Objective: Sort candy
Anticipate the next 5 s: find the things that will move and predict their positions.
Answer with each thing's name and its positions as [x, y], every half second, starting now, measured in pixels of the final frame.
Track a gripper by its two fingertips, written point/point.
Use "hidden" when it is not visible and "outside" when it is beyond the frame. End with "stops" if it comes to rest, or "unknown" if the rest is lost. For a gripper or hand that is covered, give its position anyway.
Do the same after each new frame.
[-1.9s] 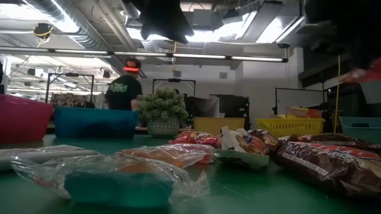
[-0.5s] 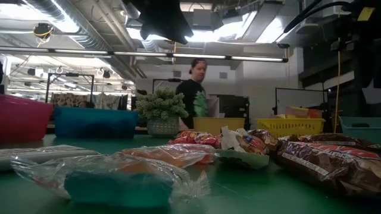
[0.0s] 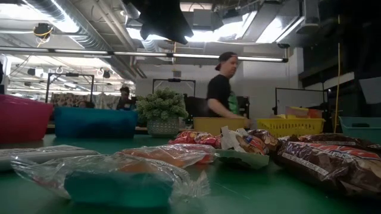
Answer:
crinkled red candy bag: [195, 140] [195, 140] [195, 140] [195, 140] [195, 140] [195, 140] [195, 140] [192, 140] [188, 140] [184, 140] [183, 140]
blue and white candy bar: hidden hidden hidden hidden hidden hidden hidden hidden hidden [249, 132] [221, 101]
robot's left gripper: [188, 42]/[192, 37] [188, 42]/[192, 37] [188, 42]/[192, 37] [188, 42]/[192, 37] [187, 42]/[192, 37] [187, 43]/[192, 38] [187, 43]/[192, 38] [187, 43]/[192, 38] [188, 42]/[192, 37] [187, 37]/[190, 32] [152, 18]/[152, 12]
robot's right gripper: [363, 71]/[348, 72] [315, 40]/[303, 46] [276, 51]/[272, 57] [264, 48]/[263, 60] [257, 109]/[258, 109] [259, 137]/[259, 131] [265, 151]/[266, 143] [270, 153]/[269, 149] [269, 152]/[269, 151] [260, 138]/[259, 137] [234, 107]/[233, 108]

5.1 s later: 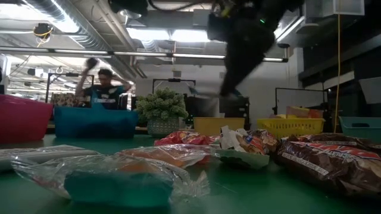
blue and white candy bar: [214, 93] [208, 63] [201, 33] [195, 8] [194, 8] [183, 6] hidden hidden hidden hidden hidden
robot's left gripper: [148, 14]/[147, 8] [151, 0]/outside [154, 3]/outside outside outside outside outside outside outside outside outside
robot's right gripper: [221, 95]/[221, 96] [183, 40]/[183, 48] [172, 12]/[171, 23] outside/[163, 4] outside/[163, 4] outside/[163, 13] [192, 28]/[189, 46] [199, 51]/[196, 62] [228, 85]/[223, 93] [238, 100]/[233, 107] [230, 102]/[228, 107]

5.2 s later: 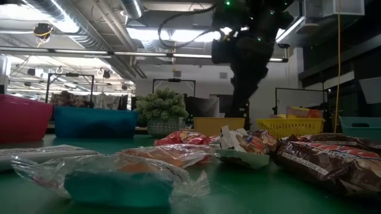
white candy bar with blue ends: hidden hidden hidden [229, 137] [226, 128] [212, 73] [201, 14] [212, 8] [212, 8] [212, 7] [213, 10]
brown wrapped chocolate bar: [262, 141] [263, 141] [269, 140] [271, 141] [267, 141] stops
robot's left gripper: outside [76, 27]/[78, 11] [85, 31]/[87, 16] [97, 31]/[99, 18] [116, 19]/[115, 8] outside outside outside outside stops
robot's right gripper: [235, 107]/[234, 112] [231, 125]/[230, 125] [236, 150]/[233, 147] [238, 156]/[236, 153] [238, 134]/[236, 133] [222, 72]/[218, 80] [208, 0]/[201, 17] outside outside outside/[192, 2] outside/[192, 4]

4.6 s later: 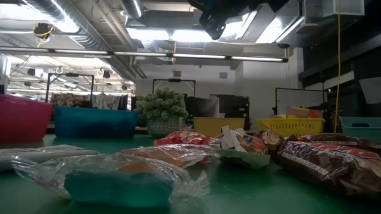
robot's left gripper: outside outside outside outside outside outside [78, 38]/[92, 18] [73, 113]/[84, 99] [57, 157]/[67, 151] [55, 169]/[62, 168] [63, 168]/[69, 167]
robot's right gripper: outside/[192, 3] outside/[193, 11] [207, 12]/[199, 42] [226, 37]/[218, 63] stops

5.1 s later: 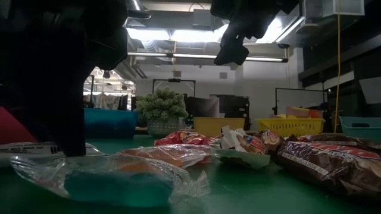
white candy bar with dark lettering: [43, 153] [58, 154] [70, 154] [70, 154] [70, 154] [67, 155] [70, 152] [62, 129] [39, 15] hidden hidden
robot's left gripper: [68, 165]/[74, 163] [89, 122]/[94, 116] [103, 103]/[106, 97] [90, 111]/[93, 96] [96, 145]/[95, 141] [93, 168]/[91, 171] [92, 171]/[89, 174] [87, 154]/[84, 154] outside outside outside
robot's right gripper: [226, 37]/[217, 63] [226, 37]/[217, 63] [228, 38]/[219, 64] [228, 38]/[219, 64] [227, 39]/[219, 64] [226, 41]/[218, 65] [226, 41]/[218, 65] [226, 41]/[218, 65] [235, 31]/[222, 60] [249, 35]/[232, 58] [272, 73]/[252, 75]

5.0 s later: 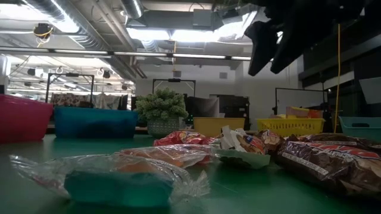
brown wrapped chocolate bar: [267, 141] [267, 141] [261, 133] [255, 124] [214, 86] [182, 61] [172, 53] [173, 57] [177, 63] [172, 60] [164, 56]
robot's left gripper: outside outside outside outside [107, 7]/outside [160, 11]/outside [167, 26]/[168, 16] [159, 45]/[158, 37] [160, 47]/[160, 40] [161, 47]/[161, 40] [155, 58]/[153, 53]
robot's right gripper: [272, 73]/[252, 75] [280, 125]/[245, 114] [280, 153]/[250, 142] [270, 146]/[259, 142] [214, 88]/[207, 87] [181, 65]/[178, 67] [171, 55]/[169, 58] [170, 55]/[170, 59] [176, 60]/[175, 64] [171, 55]/[171, 60] [163, 45]/[163, 51]

